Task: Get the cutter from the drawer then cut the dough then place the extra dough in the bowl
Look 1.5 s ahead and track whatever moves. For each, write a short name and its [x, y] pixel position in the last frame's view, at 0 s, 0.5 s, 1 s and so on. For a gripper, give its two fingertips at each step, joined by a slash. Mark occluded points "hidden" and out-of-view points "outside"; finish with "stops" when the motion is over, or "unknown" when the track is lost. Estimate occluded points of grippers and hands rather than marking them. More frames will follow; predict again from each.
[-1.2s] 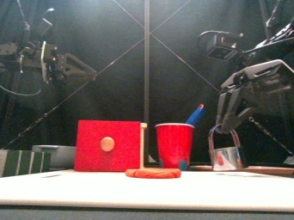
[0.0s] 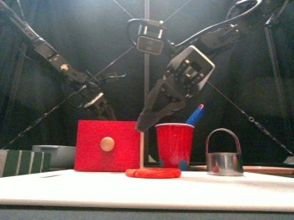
robot's left gripper: [114, 125]/[118, 127] [117, 131]/[120, 134] [119, 133]/[122, 136] [123, 131]/[126, 135]
robot's right gripper: [140, 115]/[138, 118] [100, 130]/[100, 130] [88, 134]/[88, 134] [83, 134]/[83, 134]

